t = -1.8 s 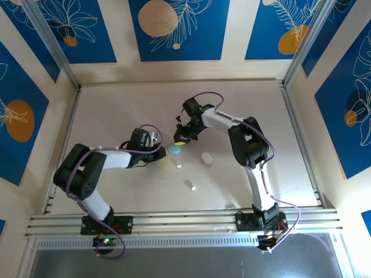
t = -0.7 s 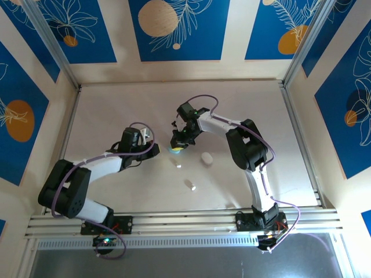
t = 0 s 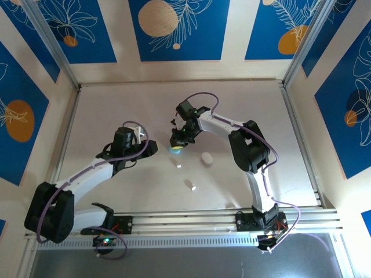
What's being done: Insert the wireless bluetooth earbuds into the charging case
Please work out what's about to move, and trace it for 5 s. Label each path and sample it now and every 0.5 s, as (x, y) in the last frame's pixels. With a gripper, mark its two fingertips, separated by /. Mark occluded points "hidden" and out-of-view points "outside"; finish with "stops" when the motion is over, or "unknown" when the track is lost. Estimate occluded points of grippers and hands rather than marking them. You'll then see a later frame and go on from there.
robot's left gripper: (153, 147)/(157, 146) (151, 148)/(156, 147) (148, 147)/(156, 145) (136, 145)/(152, 143) (132, 147)/(148, 147) (151, 152)/(166, 151) (159, 155)/(174, 154) stops
robot's right gripper: (172, 148)/(173, 148) (172, 150)/(173, 150) (169, 145)/(171, 145) (177, 147)/(188, 147) (201, 154)/(217, 155) (205, 158)/(219, 158) (201, 157)/(213, 154) (203, 159)/(213, 156) stops

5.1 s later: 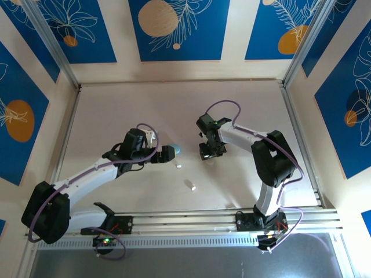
pale pink charging case: (209, 159) (206, 156) (205, 153) (204, 151) (204, 149) (204, 149) (202, 151) (198, 155) (194, 158) (191, 160) (191, 160)
robot's left gripper: (159, 154)/(175, 153) (167, 152)/(178, 151) (188, 148)/(193, 148) (195, 151)/(200, 150) (196, 150)/(201, 149) (195, 151)/(200, 150) (194, 152)/(199, 151) (196, 148)/(198, 148) (195, 147)/(195, 147) (180, 146)/(185, 145) (171, 147)/(176, 145)
robot's right gripper: (206, 158)/(213, 156) (205, 154)/(211, 154) (205, 149)/(210, 151) (204, 147)/(208, 150) (204, 146)/(208, 149) (205, 145)/(209, 147) (206, 146)/(209, 148) (206, 146)/(209, 149) (205, 147)/(209, 150) (193, 156)/(202, 157) (187, 157)/(200, 156)

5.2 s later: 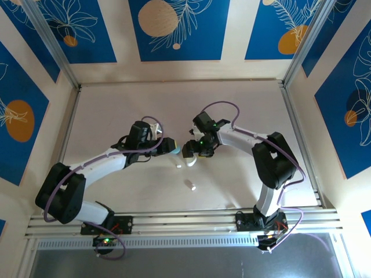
pale pink charging case: (191, 160) (191, 160) (191, 162) (192, 164) (192, 165) (192, 165) (192, 165) (194, 162) (197, 157) (196, 151) (195, 145)
robot's left gripper: (170, 147)/(176, 145) (169, 147)/(175, 146) (167, 148)/(173, 146) (167, 147)/(173, 145) (167, 148)/(173, 146) (167, 148)/(172, 146) (167, 148)/(172, 146) (167, 148)/(172, 146) (169, 148)/(174, 147) (184, 148)/(188, 146) (186, 146)/(191, 143)
robot's right gripper: (186, 157)/(198, 157) (183, 155)/(196, 153) (179, 158)/(190, 153) (183, 164)/(194, 159) (187, 166)/(196, 161) (188, 166)/(196, 162) (188, 167)/(197, 162) (189, 166)/(196, 163) (191, 158)/(198, 158) (195, 146)/(198, 149) (194, 143)/(196, 147)

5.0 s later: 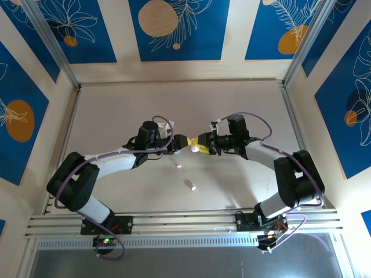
robot's left gripper: (186, 146)/(191, 143) (186, 146)/(191, 143) (186, 146)/(192, 143) (185, 145)/(190, 142) (179, 150)/(184, 147) (183, 146)/(189, 142) stops

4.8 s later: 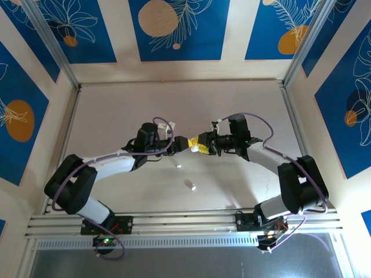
robot's left gripper: (186, 147)/(192, 145) (184, 147)/(190, 144) (182, 149)/(188, 146) (186, 146)/(190, 142) (189, 142)/(190, 141) (188, 145)/(188, 145) (190, 132)/(191, 133) (195, 141)/(197, 143) (197, 142)/(198, 144) (199, 142)/(203, 150) (180, 126)/(195, 141)
robot's right gripper: (193, 143)/(196, 147) (194, 142)/(196, 146) (194, 141)/(196, 144) (192, 140)/(194, 143) (192, 140)/(194, 143) (196, 139)/(200, 147) (211, 140)/(219, 152) (220, 143)/(227, 155) (222, 143)/(228, 156) (223, 143)/(229, 156) (220, 147)/(227, 159)

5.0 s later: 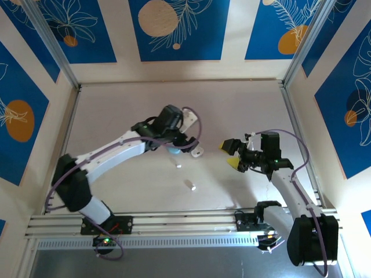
robot's left gripper: (180, 126)/(195, 141) (155, 151)/(173, 159) (153, 148)/(170, 154) (144, 146)/(161, 148) (144, 147)/(160, 148) (143, 146)/(159, 147) (148, 151)/(163, 152) stops
robot's right gripper: (219, 148)/(227, 159) (206, 164)/(216, 173) (199, 184)/(210, 187) (188, 169)/(198, 170) (182, 162)/(191, 167) (180, 161)/(187, 167) (178, 163)/(184, 170) (177, 161)/(182, 168) (176, 158)/(180, 164) (177, 157)/(181, 162) (178, 160)/(182, 164)

